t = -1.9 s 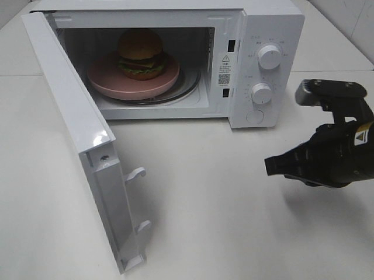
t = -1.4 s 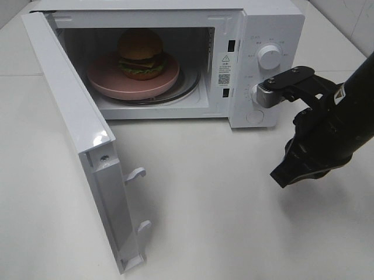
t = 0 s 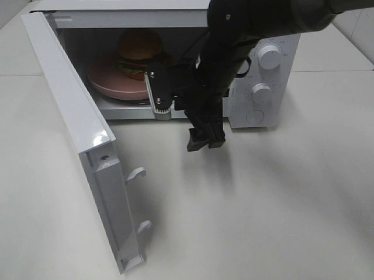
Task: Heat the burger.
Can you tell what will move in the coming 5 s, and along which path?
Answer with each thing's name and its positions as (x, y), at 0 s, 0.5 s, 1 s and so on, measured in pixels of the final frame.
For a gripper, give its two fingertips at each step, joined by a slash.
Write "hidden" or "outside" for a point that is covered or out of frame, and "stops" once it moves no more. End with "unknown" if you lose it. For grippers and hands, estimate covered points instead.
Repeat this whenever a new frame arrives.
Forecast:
right gripper: (192, 146)/(190, 117) (174, 133)/(173, 101) (157, 120)/(155, 85) (154, 117)/(153, 82) (152, 110)/(151, 76) (150, 107)/(150, 74) (148, 107)/(148, 75) (146, 107)/(146, 76) (144, 107)/(144, 81) (144, 106)/(144, 86) (146, 102)/(146, 91)

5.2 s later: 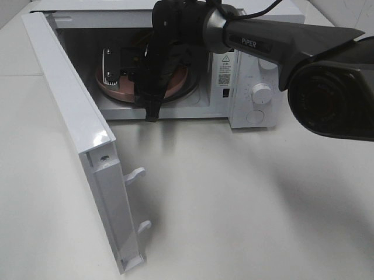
pink plate: (142, 79) (148, 82) (154, 85) (156, 90) (158, 96) (160, 102) (166, 93) (186, 85) (219, 89) (270, 99) (327, 106)
burger: (150, 57) (155, 59) (161, 61) (164, 65) (166, 70) (167, 74) (174, 62) (196, 52) (231, 55) (283, 63) (344, 72)
right gripper: (147, 100)/(147, 93) (153, 104)/(153, 97) (159, 107)/(159, 100) (168, 112)/(168, 105) (177, 118)/(177, 111) (186, 124)/(186, 117) (199, 119)/(199, 112) (225, 113)/(225, 106) (265, 119)/(265, 112) (324, 132)/(324, 123) outside

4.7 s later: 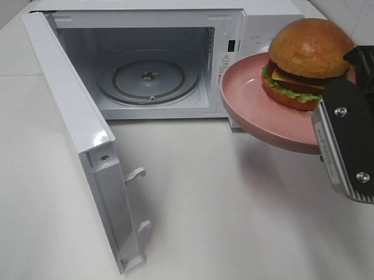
pink plate: (295, 101) (349, 108) hidden hidden hidden hidden hidden hidden (373, 171) stops
burger: (309, 65) (367, 77) hidden hidden hidden hidden hidden hidden hidden hidden hidden
right gripper: (351, 135)/(351, 127) outside outside outside outside outside (352, 197)/(365, 174) (347, 186)/(348, 163) (344, 178)/(335, 155) outside outside

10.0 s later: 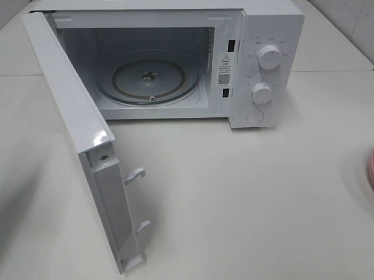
white microwave door: (85, 135) (85, 135) (105, 120) (125, 104) (141, 82) (141, 75) (141, 73) (141, 73) stops
left gripper: outside (19, 114)/(20, 145) (46, 106)/(48, 134) (72, 98)/(77, 123) (93, 88)/(102, 107) (107, 79)/(120, 98) (122, 80)/(135, 101) (138, 83)/(150, 107) (150, 81)/(162, 107) (171, 79)/(183, 107) (193, 71)/(207, 99)

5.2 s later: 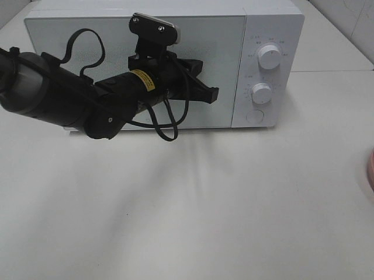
left gripper: (202, 66)/(217, 94) (206, 57)/(226, 78) (136, 52)/(153, 84) (66, 46)/(80, 89) (11, 42)/(22, 93) outside outside outside outside outside outside

